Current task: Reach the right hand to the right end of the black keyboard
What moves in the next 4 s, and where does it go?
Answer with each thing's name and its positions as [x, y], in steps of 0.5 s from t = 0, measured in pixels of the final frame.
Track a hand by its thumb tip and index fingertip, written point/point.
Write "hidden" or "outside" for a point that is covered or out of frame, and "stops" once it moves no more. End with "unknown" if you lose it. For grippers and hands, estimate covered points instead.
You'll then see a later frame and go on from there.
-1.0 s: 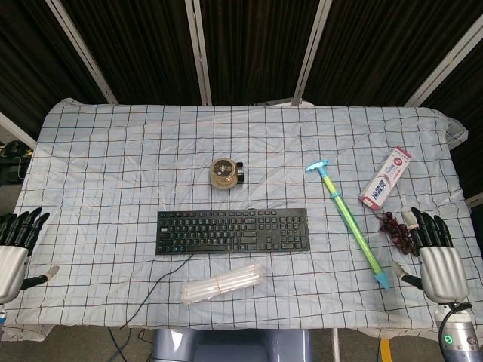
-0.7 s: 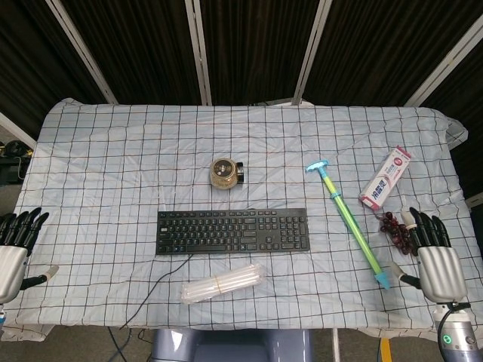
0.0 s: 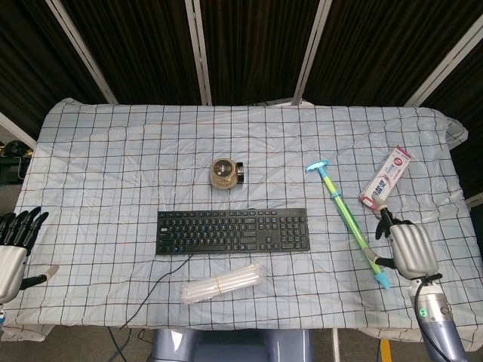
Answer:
right robot hand: [366, 250]/[375, 198] [330, 242]/[328, 209] [308, 244]/[304, 218] [302, 243]/[298, 219] [301, 241]/[298, 217] [300, 240]/[297, 216] [298, 241]/[296, 218] [298, 239]/[295, 215] [296, 231]/[293, 202]

